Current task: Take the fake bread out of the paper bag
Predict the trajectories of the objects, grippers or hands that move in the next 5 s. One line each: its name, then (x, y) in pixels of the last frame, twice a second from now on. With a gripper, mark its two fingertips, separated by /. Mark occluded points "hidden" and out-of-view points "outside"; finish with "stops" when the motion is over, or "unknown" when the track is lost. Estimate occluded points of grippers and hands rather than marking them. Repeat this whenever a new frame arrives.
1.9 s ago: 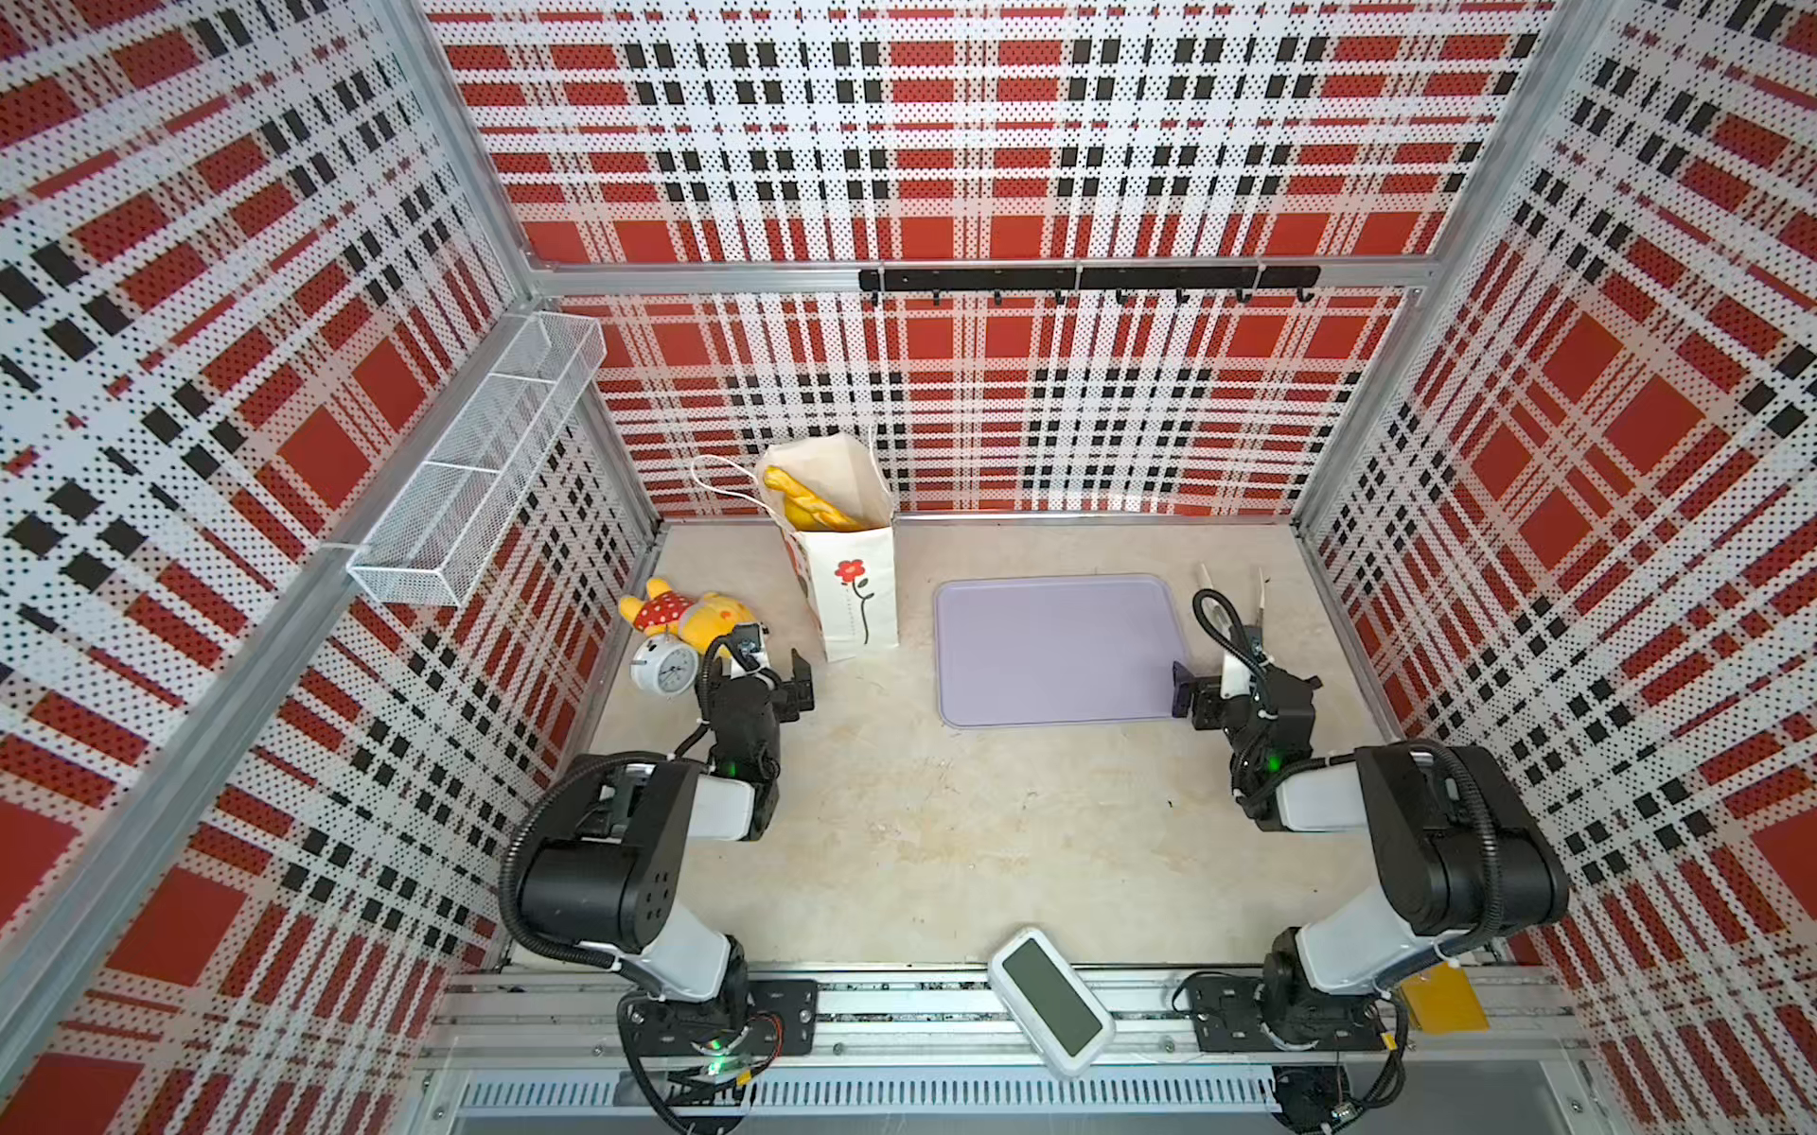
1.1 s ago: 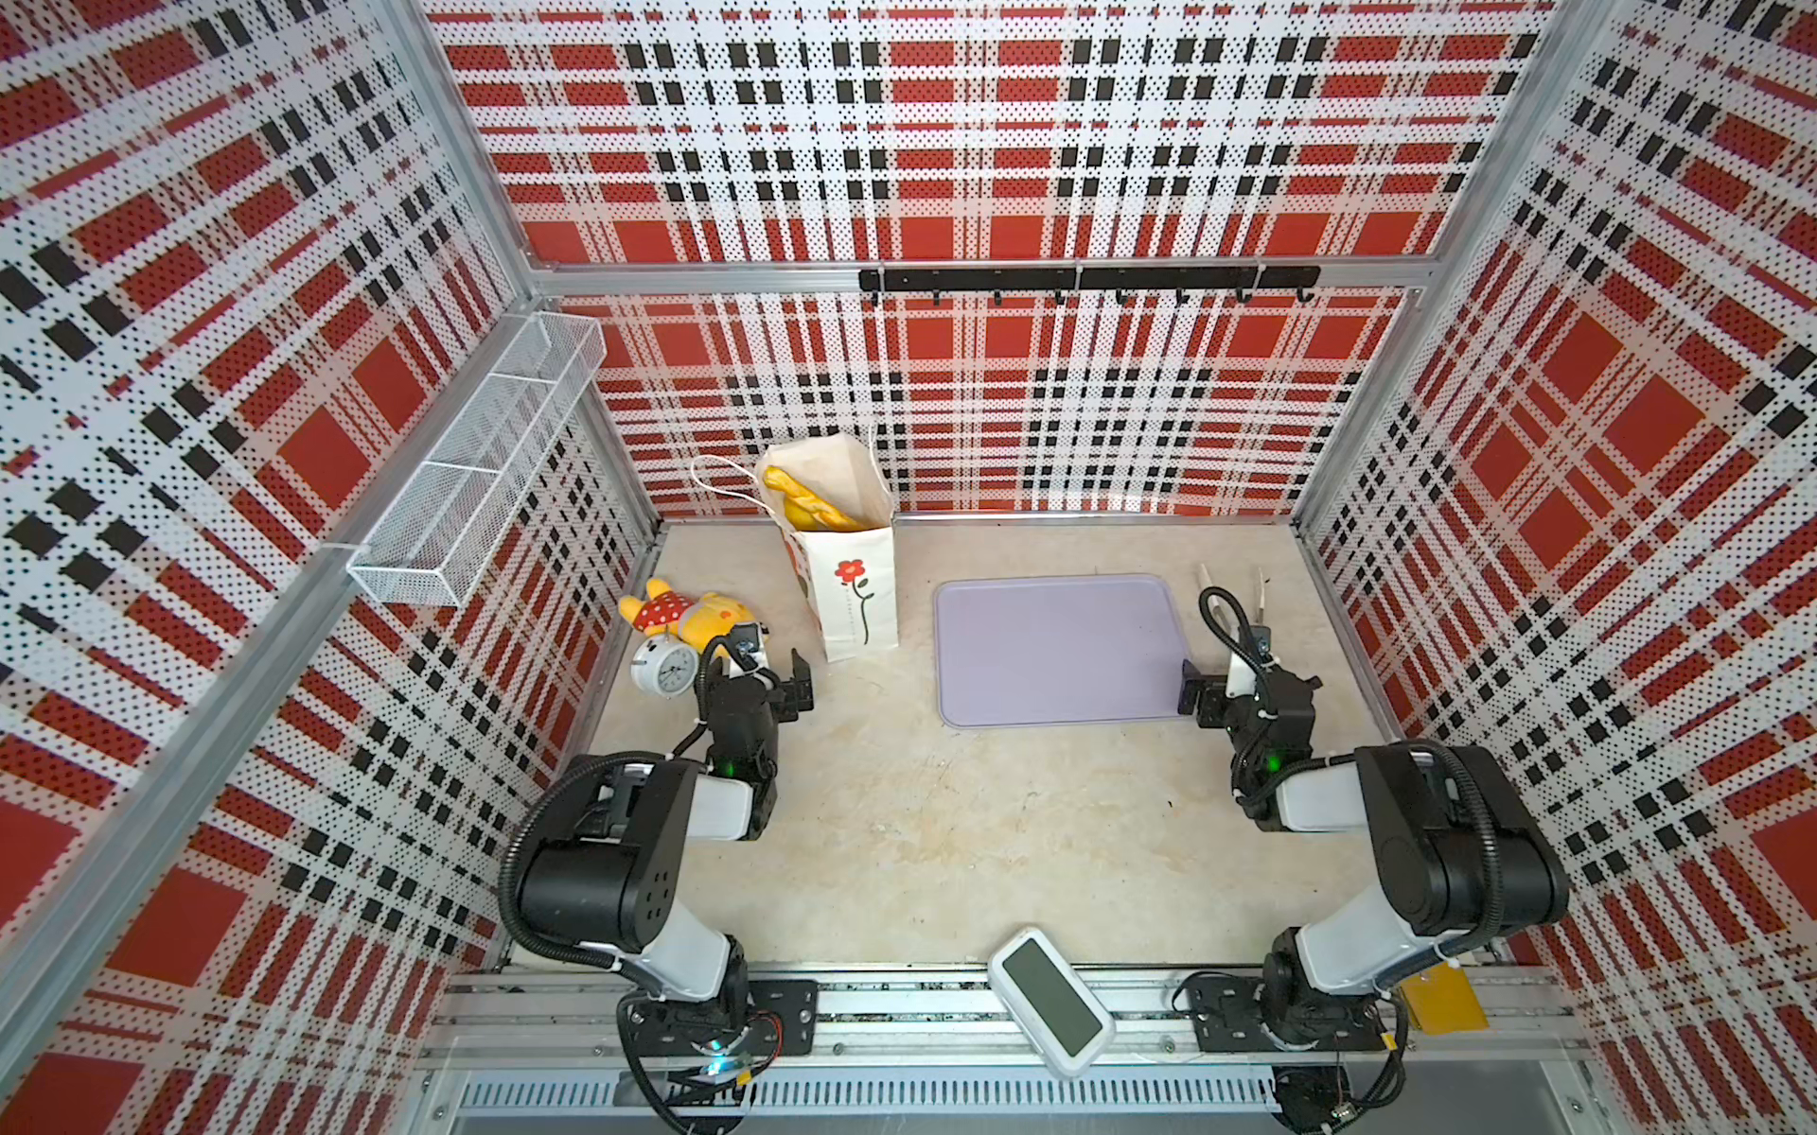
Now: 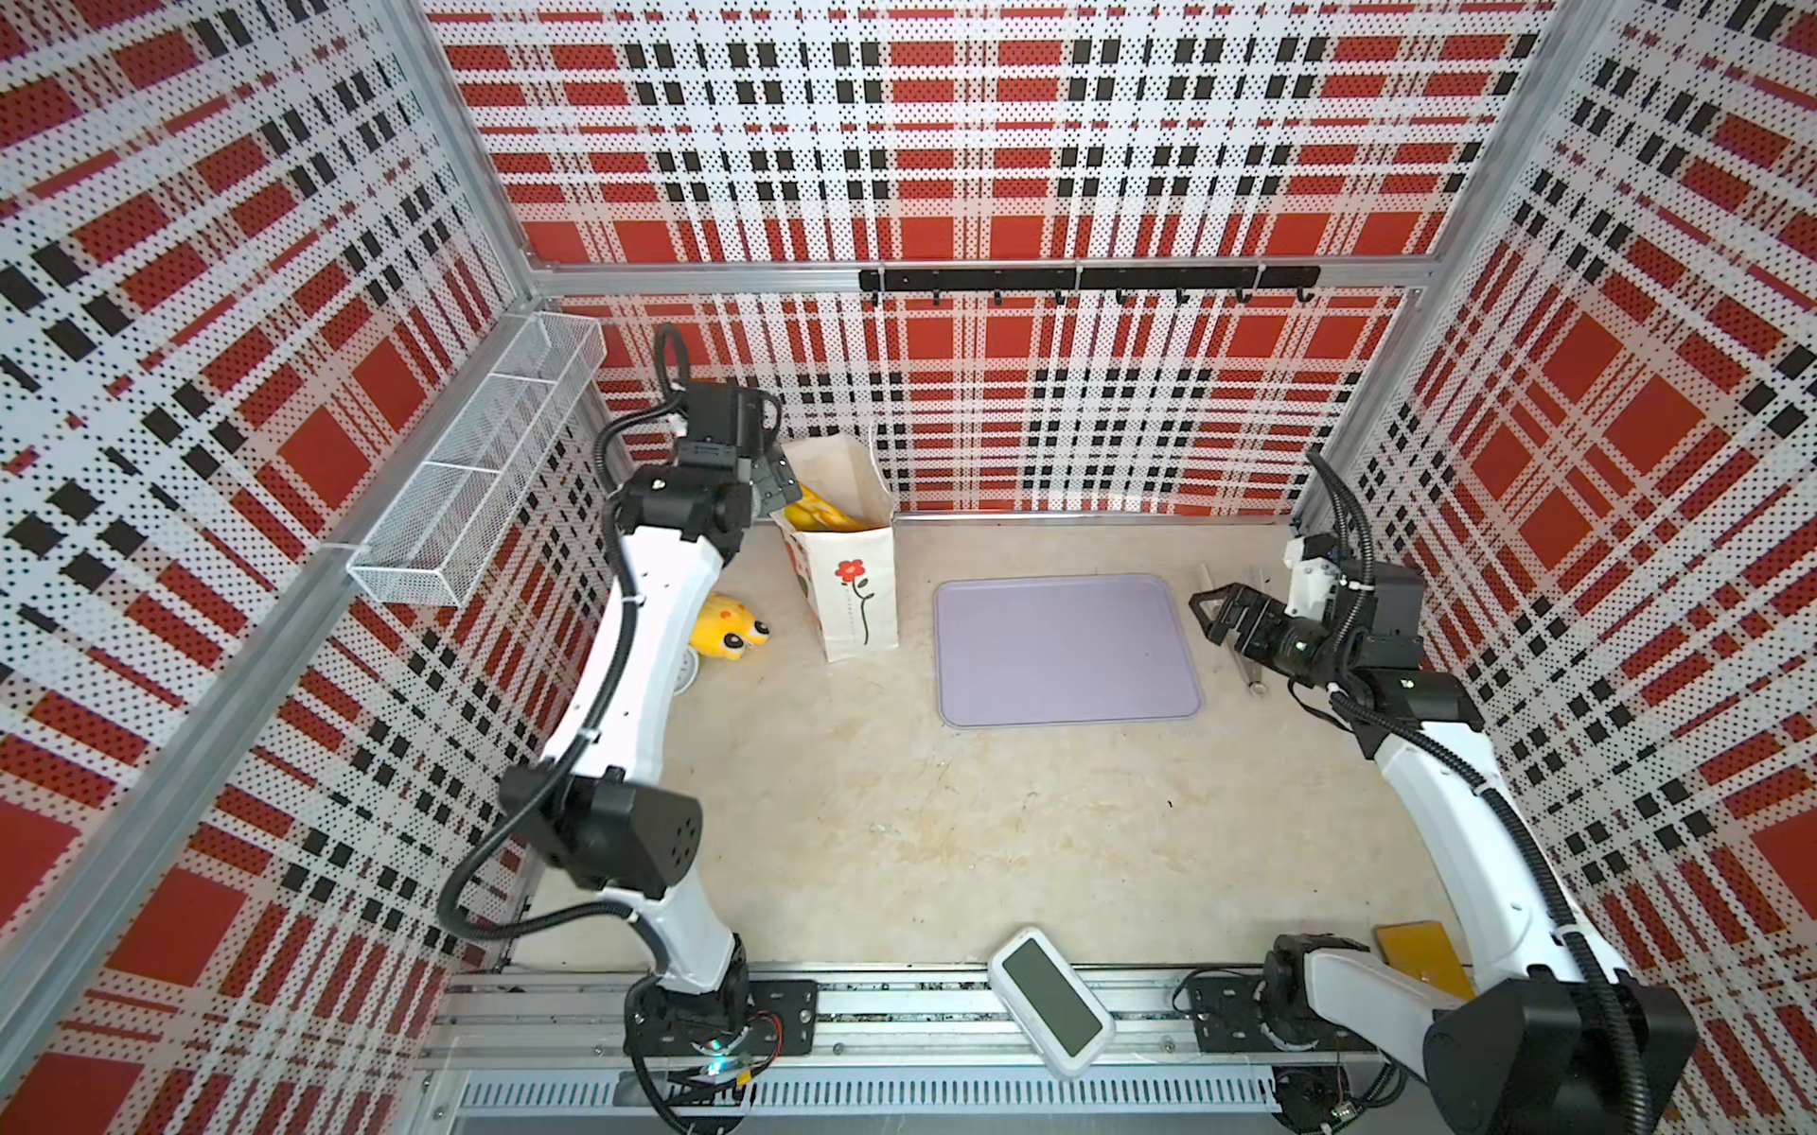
white-tipped metal tongs: (1238, 627) (1238, 627) (1238, 627) (1238, 627) (1238, 627) (1234, 627) (1239, 620) (1236, 622) (1223, 633) (1212, 644) (1209, 655)
robot's left gripper: (690, 506)/(766, 477) (729, 522)/(789, 497) (734, 539)/(800, 510) (736, 528)/(805, 500) (745, 527)/(814, 501) (747, 527)/(817, 503) (780, 521)/(853, 512) (770, 534)/(842, 523) (733, 524)/(805, 504) (753, 520)/(807, 501) (774, 519)/(799, 511)
robot's right gripper: (1191, 602)/(1244, 627) (1178, 638)/(1236, 656) (1230, 651)/(1299, 675) (1227, 637)/(1290, 654) (1222, 639)/(1269, 651) (1224, 648)/(1253, 653) (1229, 653)/(1249, 657) (1223, 639)/(1247, 645) (1222, 646)/(1241, 652) (1219, 671)/(1236, 676) (1212, 674)/(1229, 678)

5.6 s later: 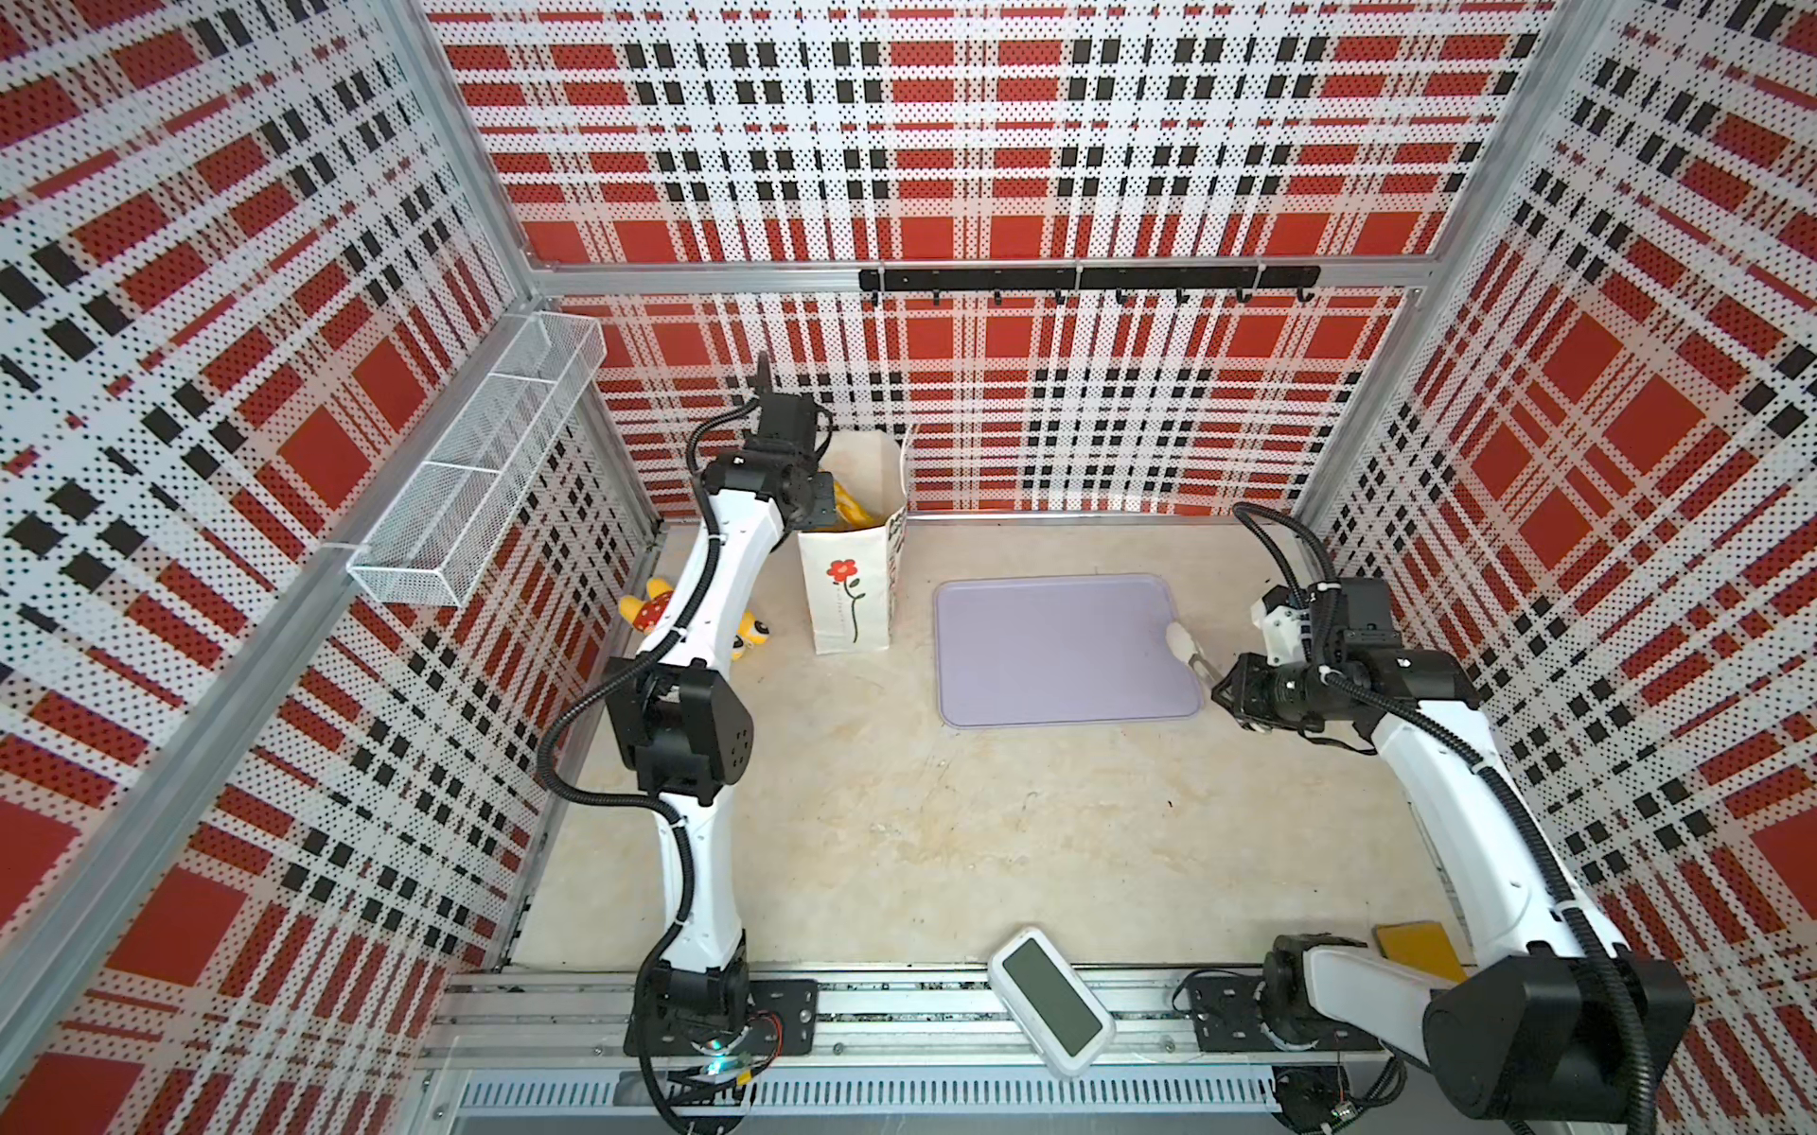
flowered paper bag: (852, 545) (866, 550) (869, 578) (889, 600) (897, 604) (891, 607) (894, 616) (880, 619) (867, 623) (860, 628) (859, 635)
long braided bread: (846, 508) (889, 515) (893, 571) (923, 598) (934, 602) (926, 607) (940, 616) (940, 644) (1018, 592) (1100, 548) (1078, 576)
yellow fluted ring bread: hidden (872, 531) (869, 560) (903, 579) (916, 582) (920, 587) hidden (917, 604) (903, 603) (894, 609) (894, 618)
white-tipped metal tongs: (1207, 670) (1157, 663) (1095, 629) (1011, 660) (996, 649) (982, 616) (994, 621) (1008, 655) (1096, 624) (1172, 579) (1154, 595)
robot's left gripper: (803, 508)/(804, 508) (821, 482)/(822, 482) (814, 501)/(815, 501) (872, 546)/(873, 546) (876, 550)/(876, 550) (883, 558)/(884, 558) (893, 582)/(894, 582) (873, 584)/(874, 585) (859, 587)/(859, 587) (853, 604)/(853, 604) (849, 617)/(849, 618)
robot's right gripper: (1212, 695)/(1229, 699) (1176, 697)/(1192, 701) (1128, 671)/(1144, 672) (1028, 701)/(1045, 703) (1013, 682)/(1033, 688) (993, 648)/(1018, 655) (996, 650)/(1013, 655) (1032, 699)/(1048, 701) (1126, 676)/(1142, 676) (1177, 629)/(1190, 636) (1131, 630)/(1141, 638)

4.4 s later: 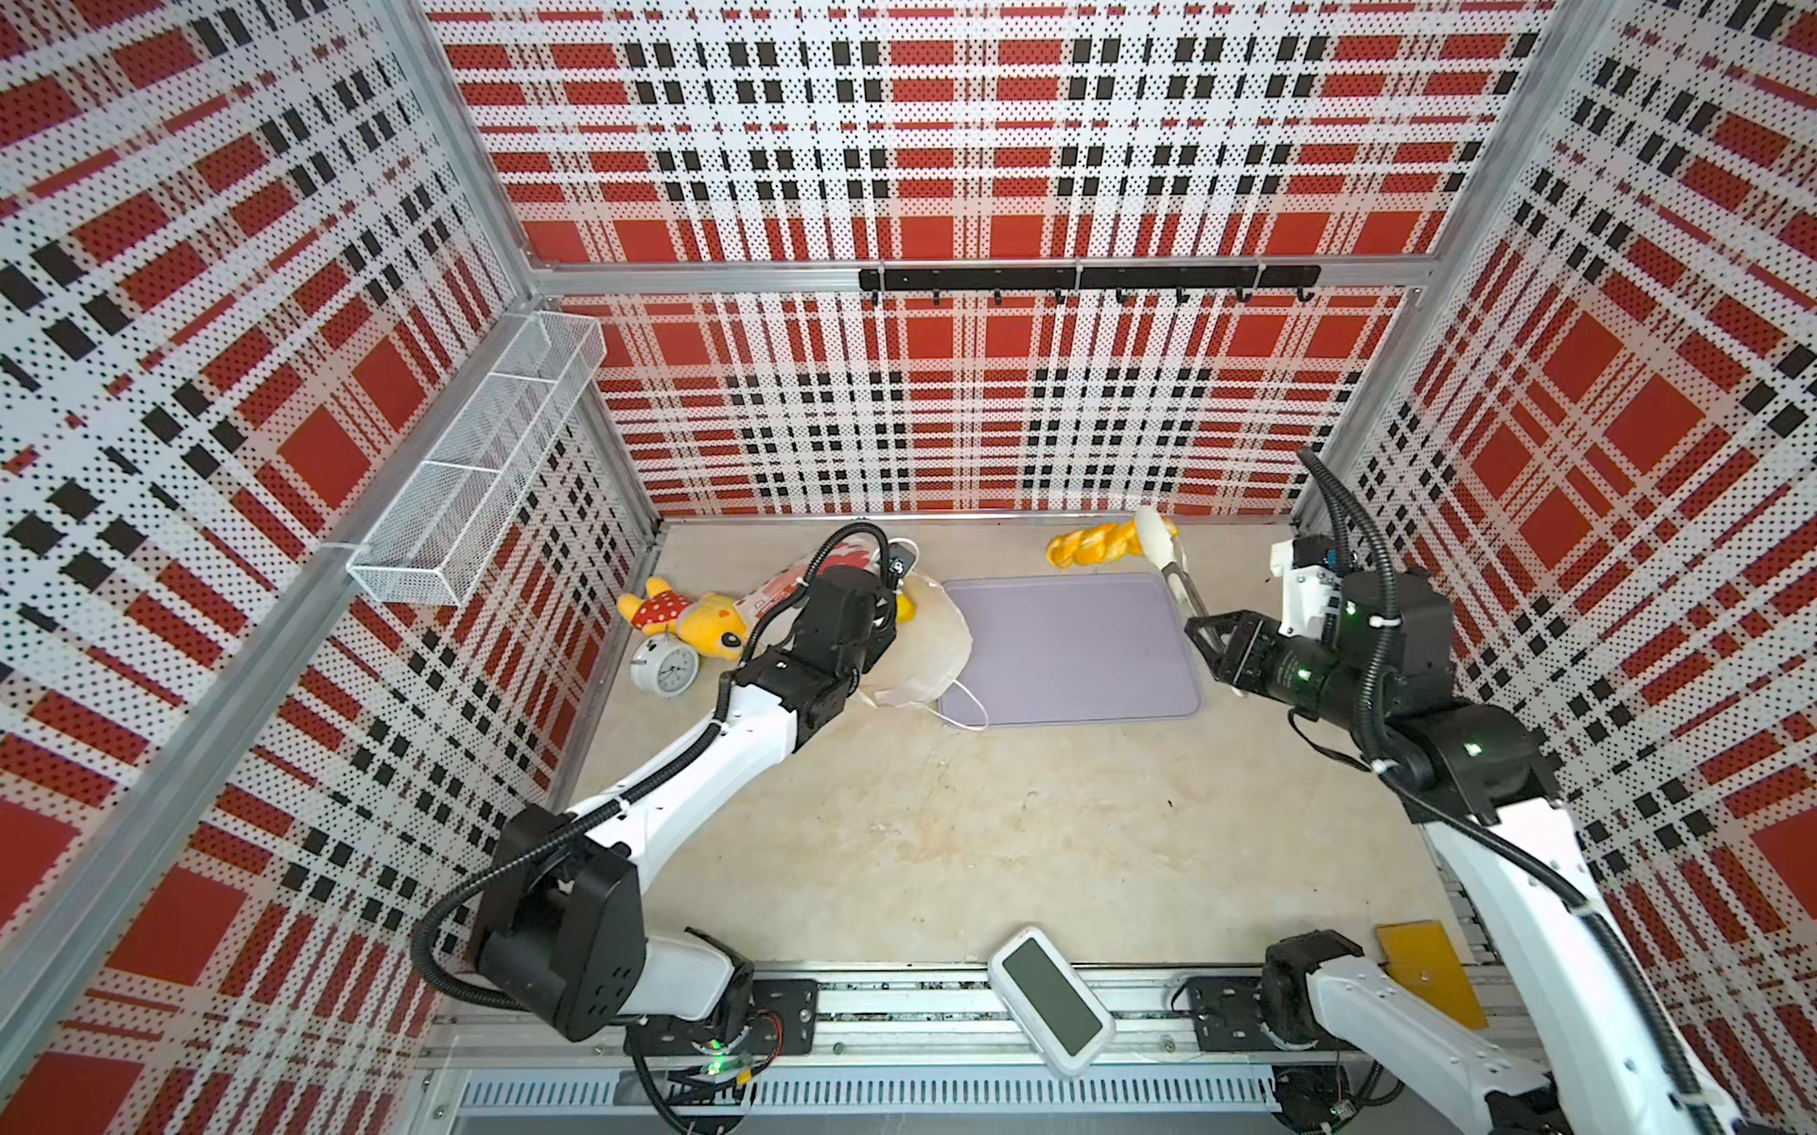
long braided bread: (1104, 542) (1082, 570) (1061, 599) (1056, 612) stops
white-tipped metal tongs: (1175, 576) (1157, 591) (1139, 607) (1124, 665) (1117, 692) (1114, 692) (1116, 688) (1122, 681) (1116, 679) (1025, 735) (968, 723)
robot's left gripper: (854, 599)/(854, 599) (849, 616)/(850, 616) (854, 628)/(855, 628) (856, 632)/(856, 632) (856, 635)/(857, 635) (859, 641)/(860, 641) stops
robot's right gripper: (1186, 627)/(1201, 632) (1136, 635)/(1147, 643) (1134, 635)/(1149, 647) (1162, 648)/(1180, 665) (1094, 696)/(1142, 713) (1097, 728)/(1150, 739) (1101, 729)/(1126, 732) (1136, 713)/(1159, 715) (1126, 710)/(1143, 712) (1054, 774)/(1067, 774) (980, 760)/(994, 763)

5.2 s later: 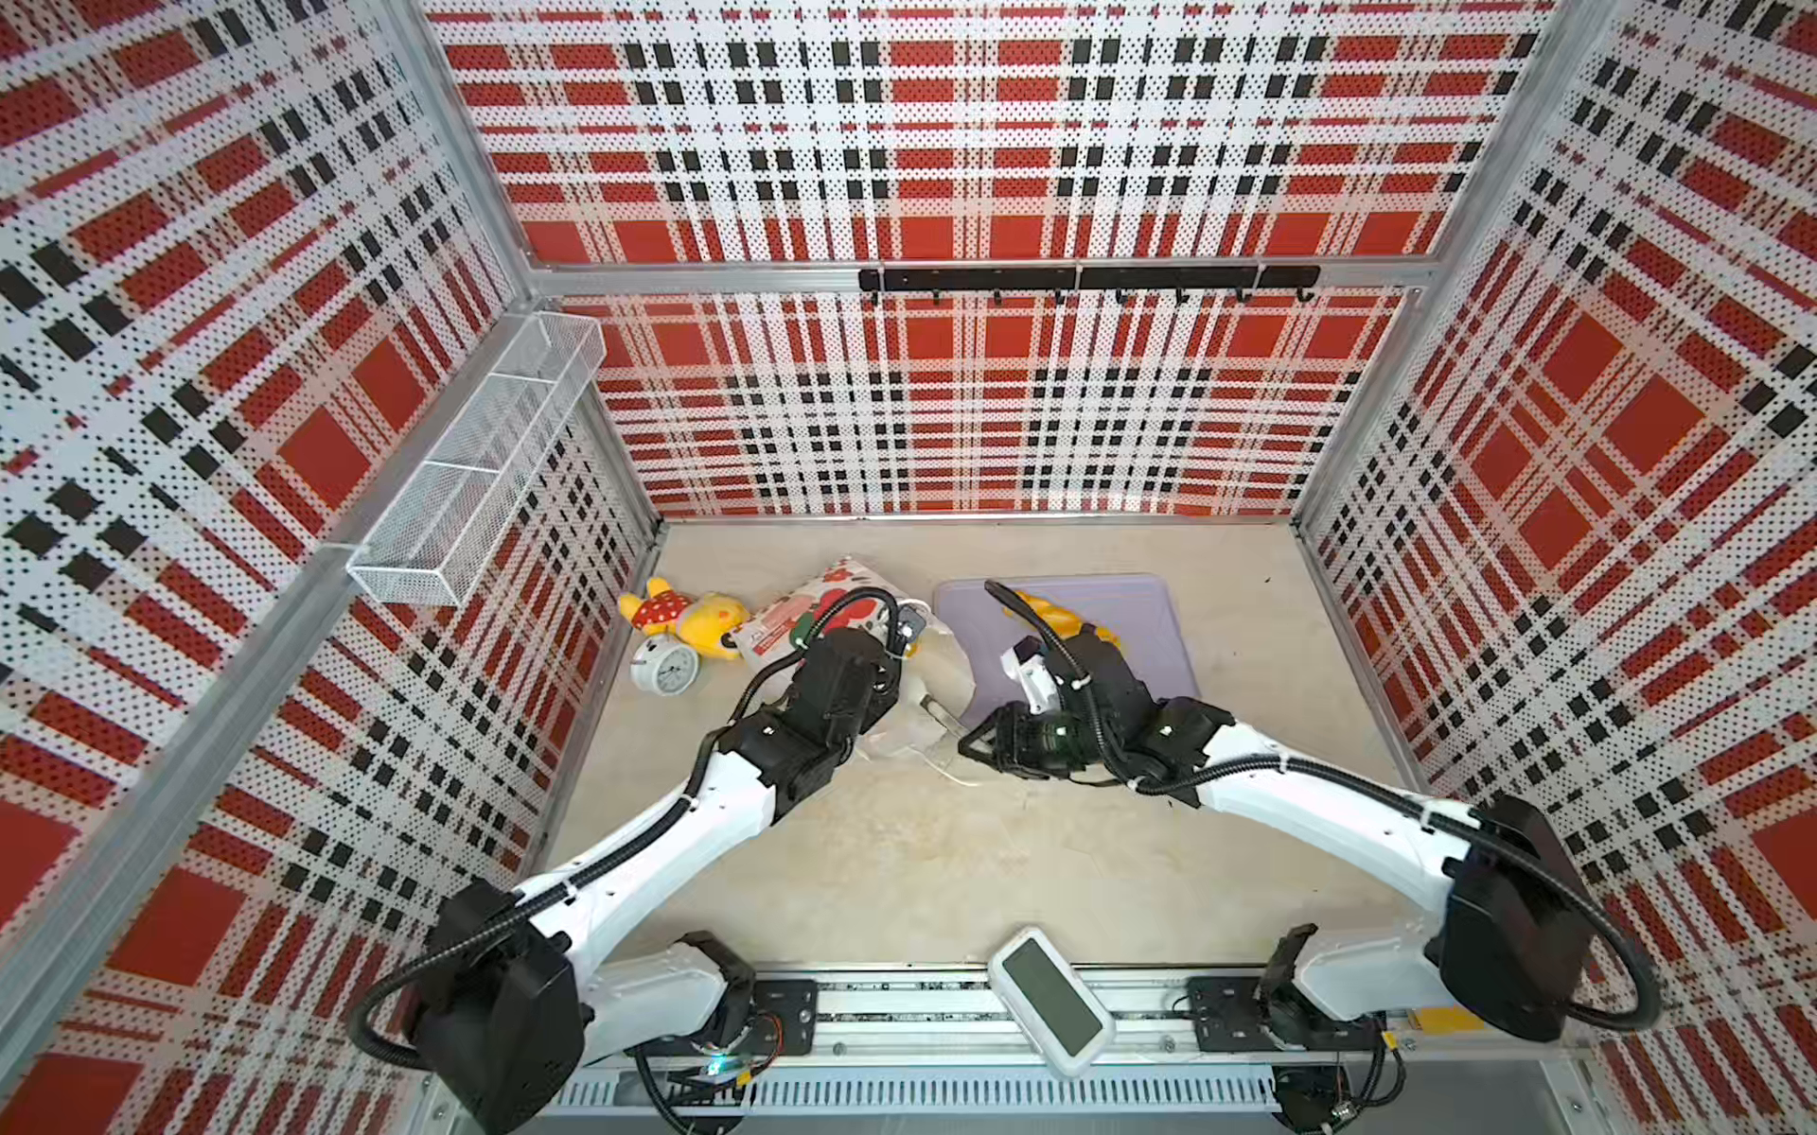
flowered paper bag: (857, 653) (856, 656) (855, 659) (853, 660) (848, 655) (842, 651) (837, 650) (837, 663) (837, 676) stops
round brown bun: hidden hidden hidden hidden hidden hidden (958, 661) (961, 644) (965, 627) stops
yellow fluted ring bread: (894, 638) hidden hidden hidden hidden hidden (875, 641) (875, 653) (875, 665) stops
white-tipped metal tongs: (945, 718) (940, 727) (935, 736) (938, 742) (974, 735) (1010, 729) (1038, 718) (1030, 690) (1022, 661) (1017, 653) (1019, 724)
robot's left gripper: (862, 651)/(862, 652) (866, 659)/(867, 660) (871, 672)/(871, 673) (870, 671)/(871, 672) (864, 666)/(864, 667) (852, 650)/(852, 650) (842, 646)/(843, 646) (834, 676)/(835, 676) (838, 694)/(838, 694) stops
robot's right gripper: (960, 749)/(976, 754) (928, 754)/(946, 758) (910, 761)/(919, 763) (957, 773)/(967, 773) (998, 790)/(1008, 790) (1028, 785)/(1039, 784) (1092, 752)/(1103, 752) (1042, 693)/(1054, 693) (1018, 665)/(1030, 664) (1026, 669)/(1039, 667) (1037, 671)/(1062, 669)

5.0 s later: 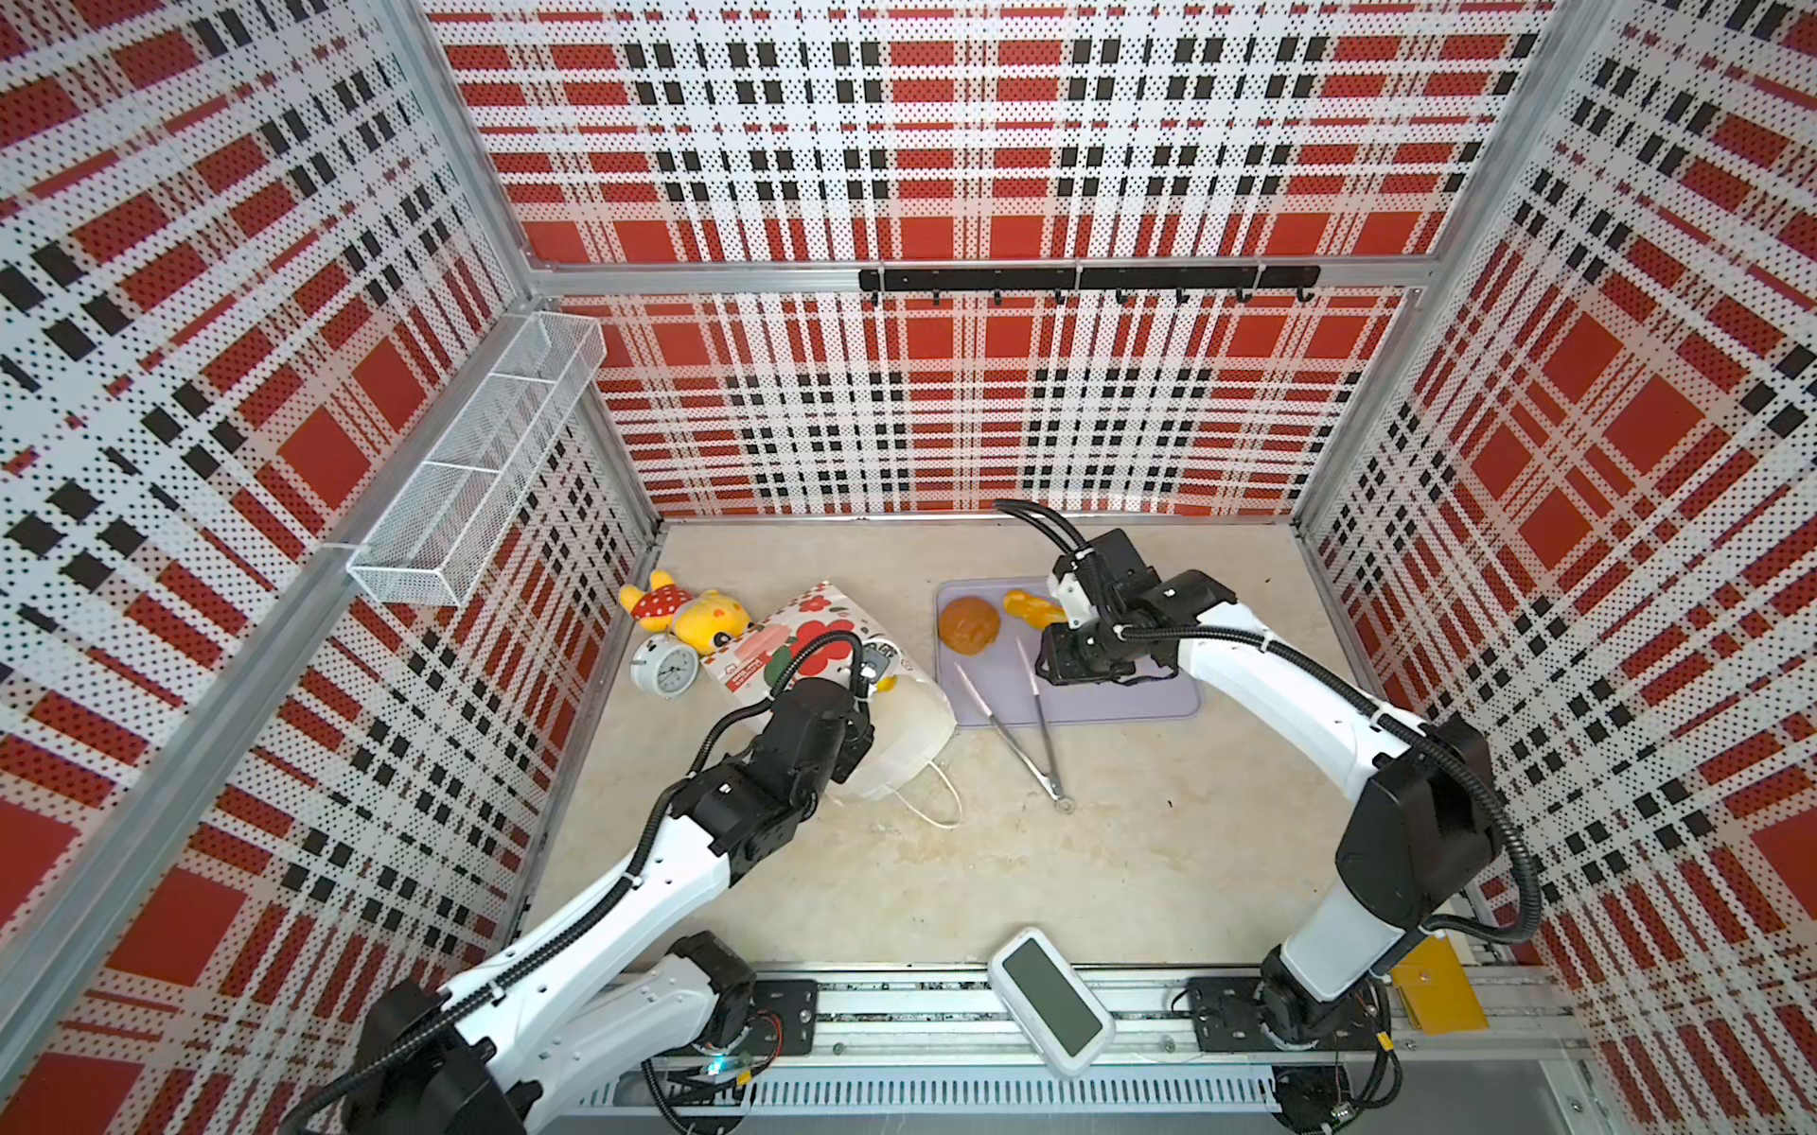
white-tipped metal tongs: (1019, 724) (1028, 749) (1026, 744) (1016, 751) (1000, 767) (975, 783) (921, 787) (901, 755) (905, 751) (971, 720) (1037, 689)
robot's right gripper: (1037, 671)/(1062, 669) (1029, 752)/(1077, 739) (1011, 791)/(1060, 781) (1041, 776)/(1061, 771) (1044, 774)/(1070, 770) (989, 838)/(1010, 837) (930, 813)/(950, 816) (904, 778)/(922, 785) (907, 795)/(922, 797) (999, 828)/(1015, 825) (1102, 771)/(1122, 766)

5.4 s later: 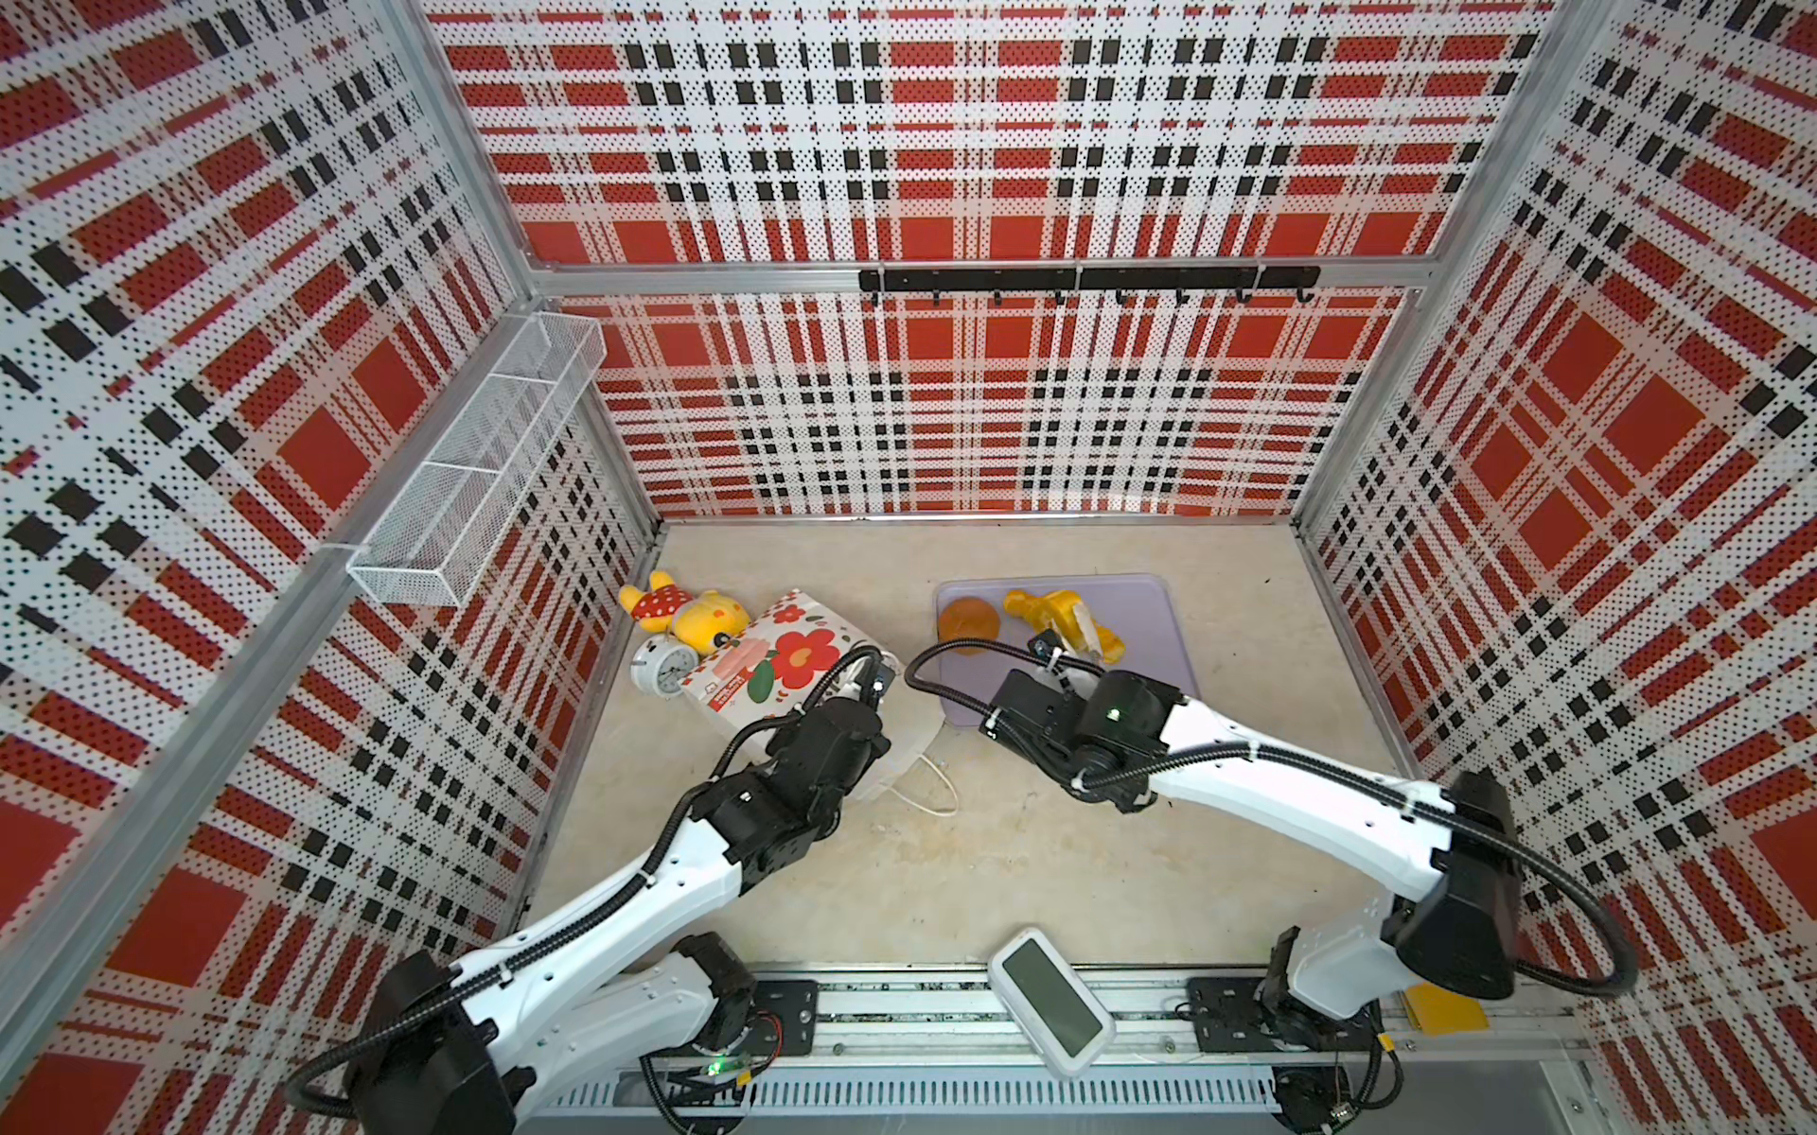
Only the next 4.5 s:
yellow fluted ring bread: (1067, 616) (1062, 636) (1039, 655) (1014, 678) (1012, 681) (1008, 683) (996, 677) (985, 671) stops
white-tipped metal tongs: (1090, 664) (1070, 681) (1045, 698) (1048, 726) (1073, 712) (1085, 704) (1047, 718) (1053, 739) (969, 787) (891, 793)
robot's right gripper: (1101, 716)/(1119, 706) (1092, 725)/(1107, 713) (1071, 746)/(1084, 733) (1028, 768)/(1050, 753) (1038, 762)/(1052, 755) (1111, 759)/(1126, 756) (1065, 770)/(1078, 768) (1051, 767)/(1064, 765) (979, 848)/(991, 845) (880, 812)/(900, 819)

